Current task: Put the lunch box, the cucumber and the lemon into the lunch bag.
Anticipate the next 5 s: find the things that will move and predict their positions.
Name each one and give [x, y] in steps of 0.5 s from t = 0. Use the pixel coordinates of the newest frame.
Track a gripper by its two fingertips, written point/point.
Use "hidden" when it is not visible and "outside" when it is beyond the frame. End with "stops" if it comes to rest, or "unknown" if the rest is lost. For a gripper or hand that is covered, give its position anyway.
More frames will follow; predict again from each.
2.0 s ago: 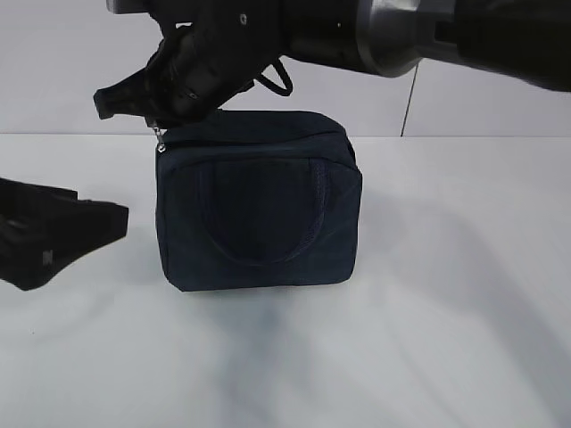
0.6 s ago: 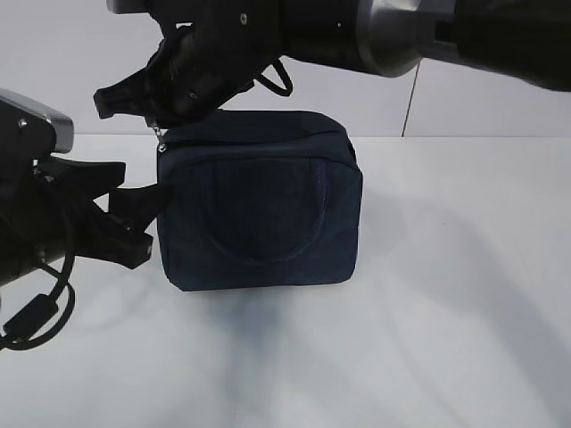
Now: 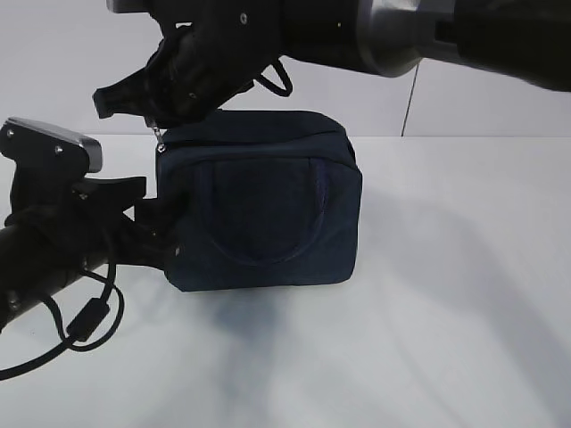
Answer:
robot's left gripper: [155, 188]/[187, 200] [166, 177]/[196, 188] [184, 174]/[189, 176] [181, 178]/[182, 178] [192, 181]/[193, 181] [200, 186]/[201, 186] [193, 188]/[194, 188] [192, 183]/[192, 184] stops
robot's right gripper: [169, 110]/[171, 109] [167, 110]/[168, 110] [167, 110]/[169, 110] [172, 122]/[174, 122] [196, 117]/[198, 117] [204, 109]/[206, 108] [217, 105]/[218, 105] [235, 109]/[237, 109] [255, 111]/[257, 110] [268, 126]/[269, 125] [283, 129]/[284, 128]

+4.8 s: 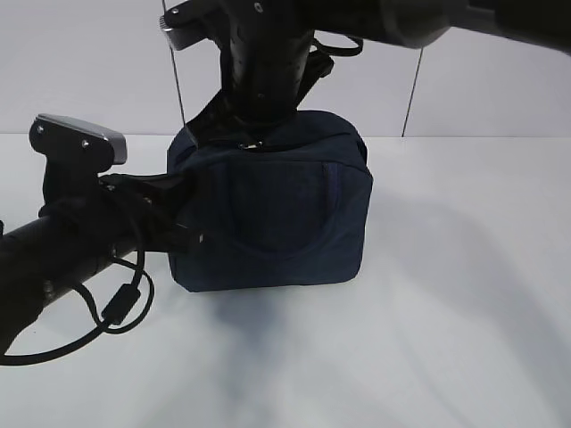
robot's right gripper: [273, 129]/[275, 128] [301, 114]/[302, 113] [316, 125]/[318, 124] [348, 108]/[350, 107] [370, 120]/[372, 119] [388, 119]/[389, 119] [384, 115]/[386, 115] [387, 135]/[388, 135] [382, 148]/[383, 149] [390, 152]/[392, 152] [392, 162]/[394, 162]

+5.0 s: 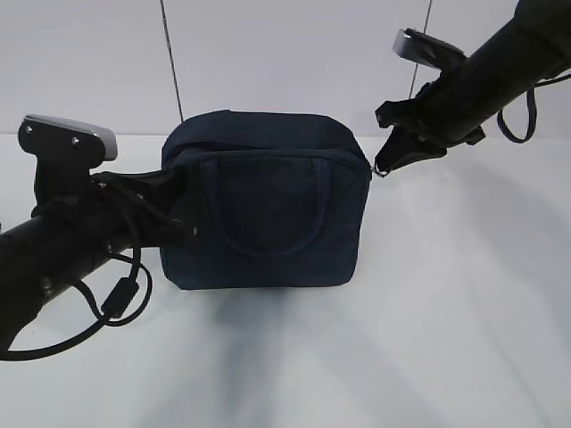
robot's left gripper: [182, 179]/[182, 179] [182, 179]/[182, 179] [182, 179]/[182, 179] [182, 179]/[183, 180] [183, 180]/[183, 180] [182, 180]/[183, 180] [163, 170]/[197, 178] [140, 142]/[180, 150] [58, 176]/[97, 187] outside outside
robot's right gripper: [392, 162]/[394, 162] [383, 178]/[385, 178] [375, 191]/[376, 191] [371, 204]/[372, 204] [362, 201]/[373, 204] [377, 167]/[407, 173] [401, 142]/[434, 147] [410, 148]/[444, 154] [451, 95]/[490, 100] [536, 99]/outside outside

